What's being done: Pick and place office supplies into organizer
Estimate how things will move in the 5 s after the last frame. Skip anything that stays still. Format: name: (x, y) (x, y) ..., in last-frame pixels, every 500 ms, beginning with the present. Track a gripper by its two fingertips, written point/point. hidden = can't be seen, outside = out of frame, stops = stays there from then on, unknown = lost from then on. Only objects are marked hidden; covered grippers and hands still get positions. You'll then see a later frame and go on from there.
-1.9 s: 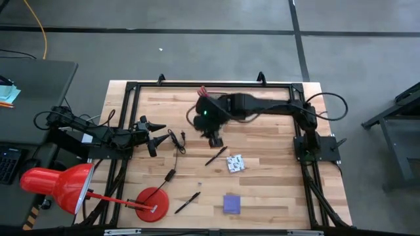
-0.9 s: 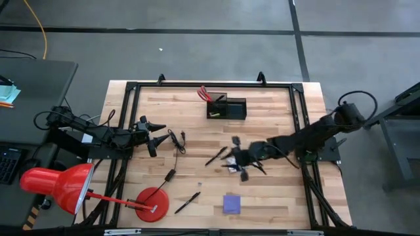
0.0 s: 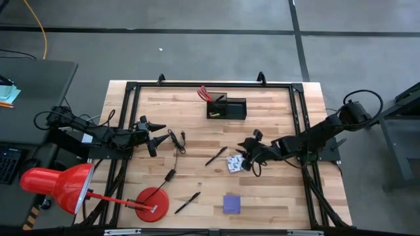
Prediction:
robot's right gripper: (235, 149)/(237, 145) (237, 146)/(240, 143) (233, 151)/(236, 148) (224, 152)/(227, 150) (222, 153)/(225, 152) (225, 158)/(226, 157) (231, 162)/(235, 161) (230, 164)/(244, 164) stops

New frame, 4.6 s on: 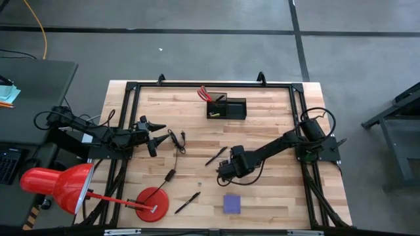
blue and white patterned notepad: hidden hidden hidden hidden hidden (234, 155) (233, 151) (233, 147) hidden hidden hidden
robot's right gripper: (228, 166)/(244, 163) (228, 164)/(243, 162) (228, 164)/(242, 162) (227, 159)/(241, 159) (228, 158)/(239, 158) (229, 158)/(238, 157) (230, 151)/(238, 151) (232, 146)/(238, 145) (233, 142)/(236, 141) (235, 137)/(235, 137) (238, 124)/(238, 124)

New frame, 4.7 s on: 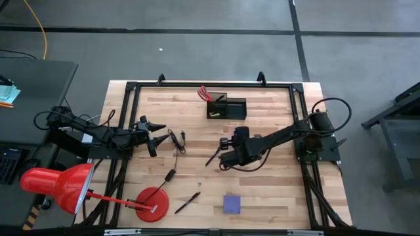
robot's right gripper: (235, 134)/(235, 134) (240, 117)/(240, 117) (239, 100)/(239, 100) (235, 97)/(235, 97) (235, 102)/(235, 102) (231, 102)/(232, 102) (231, 102)/(231, 102) (228, 104)/(230, 104) (231, 104)/(233, 104) (234, 106)/(236, 106) (230, 131)/(232, 130)

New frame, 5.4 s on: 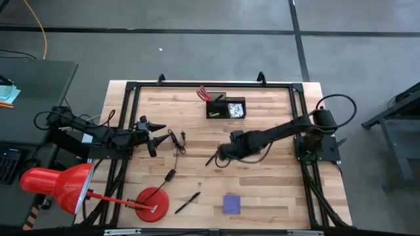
robot's right gripper: (232, 152)/(235, 152) (232, 172)/(235, 172) (235, 193)/(237, 193) (229, 205)/(232, 206) (230, 207)/(232, 208) (231, 202)/(234, 202) (231, 205)/(235, 206) (229, 205)/(238, 206) (225, 204)/(242, 205) (221, 199)/(239, 199) (223, 203)/(241, 204)

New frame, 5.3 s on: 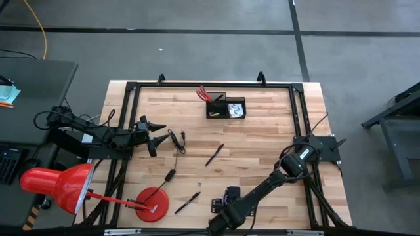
purple sticky note pad: (232, 204) (232, 204) (231, 204) (231, 203) hidden hidden hidden (213, 170) (219, 166) (233, 153) (238, 135)
robot's right gripper: (224, 204)/(241, 206) (223, 204)/(241, 206) (224, 204)/(238, 206) (224, 203)/(238, 203) (221, 200)/(234, 199) (227, 188)/(240, 188) (226, 183)/(240, 184) (210, 174)/(223, 174) (211, 170)/(224, 168) (227, 157)/(239, 157) (232, 136)/(244, 136)

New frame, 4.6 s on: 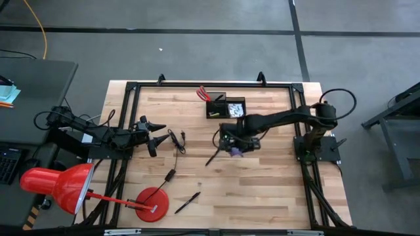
purple sticky note pad: (236, 150) (238, 131) (240, 113) (237, 104) (236, 105) (236, 106) (236, 106) (237, 109) stops
robot's right gripper: (228, 153)/(240, 153) (232, 132)/(244, 131) (233, 116)/(244, 116) (232, 107)/(243, 107) (229, 104)/(240, 103) (230, 104)/(240, 103) (228, 103)/(242, 101) (231, 121)/(245, 116) (227, 139)/(240, 131) (217, 150)/(232, 145) (211, 138)/(225, 148)

